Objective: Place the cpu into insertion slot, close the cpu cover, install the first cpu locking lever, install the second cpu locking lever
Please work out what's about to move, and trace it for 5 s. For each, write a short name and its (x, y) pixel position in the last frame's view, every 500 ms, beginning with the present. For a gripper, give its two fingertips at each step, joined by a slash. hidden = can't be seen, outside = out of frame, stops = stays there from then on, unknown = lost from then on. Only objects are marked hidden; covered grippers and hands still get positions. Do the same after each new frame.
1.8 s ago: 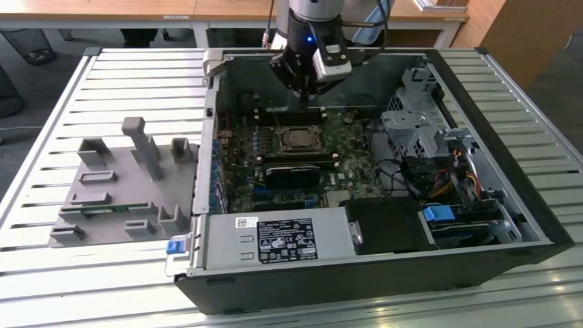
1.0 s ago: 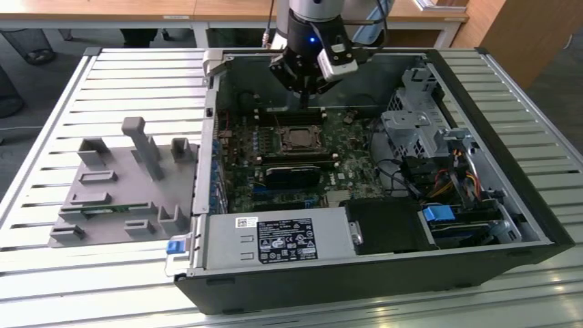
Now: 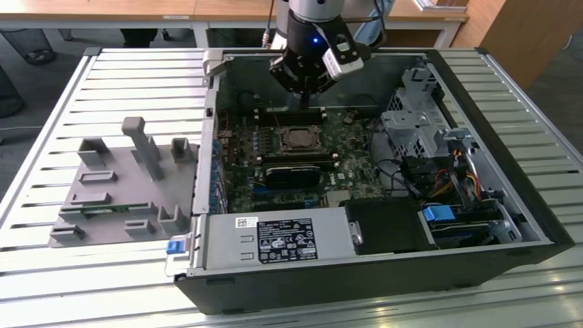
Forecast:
gripper: (302, 111)/(302, 111) (298, 111)/(298, 111) (298, 111)/(297, 111) (297, 111)/(297, 111) (296, 111)/(296, 111) (295, 112)/(295, 112) (292, 112)/(292, 112) (286, 113)/(286, 113) (280, 114)/(279, 114) (275, 116)/(275, 116) (271, 117)/(270, 117)

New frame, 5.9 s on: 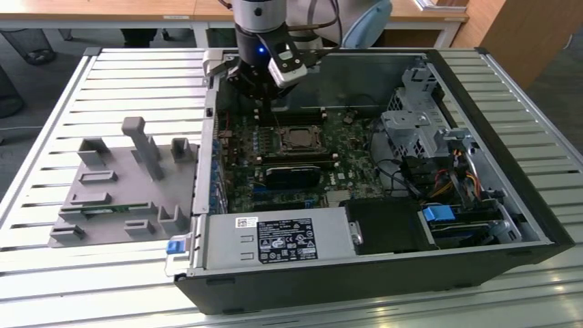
metal cpu locking lever: (277, 119) (277, 119) (277, 119) (277, 119) (277, 119) (282, 120) (287, 120) (292, 120) stops
gripper: (268, 116)/(267, 116) (266, 115)/(266, 115) (266, 114)/(266, 114) (266, 113)/(266, 113) (266, 113)/(266, 113) (270, 113)/(270, 113) (278, 113)/(278, 113) (286, 113)/(286, 113) (287, 113)/(286, 113) (288, 113)/(288, 113) (294, 114)/(294, 114)

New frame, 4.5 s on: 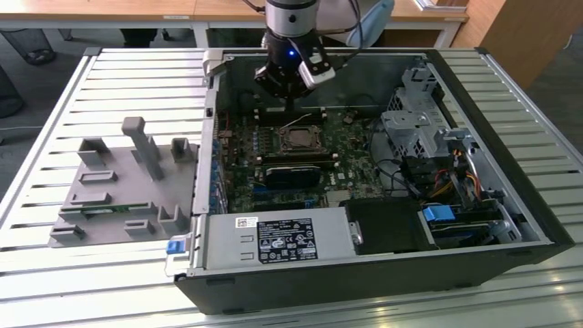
gripper: (288, 113)/(288, 113) (294, 114)/(294, 114) (295, 115)/(295, 115) (296, 117)/(295, 117) (297, 116)/(296, 117) (298, 116)/(298, 116) (300, 117)/(299, 117) (300, 117)/(300, 117) (302, 118)/(302, 118) stops

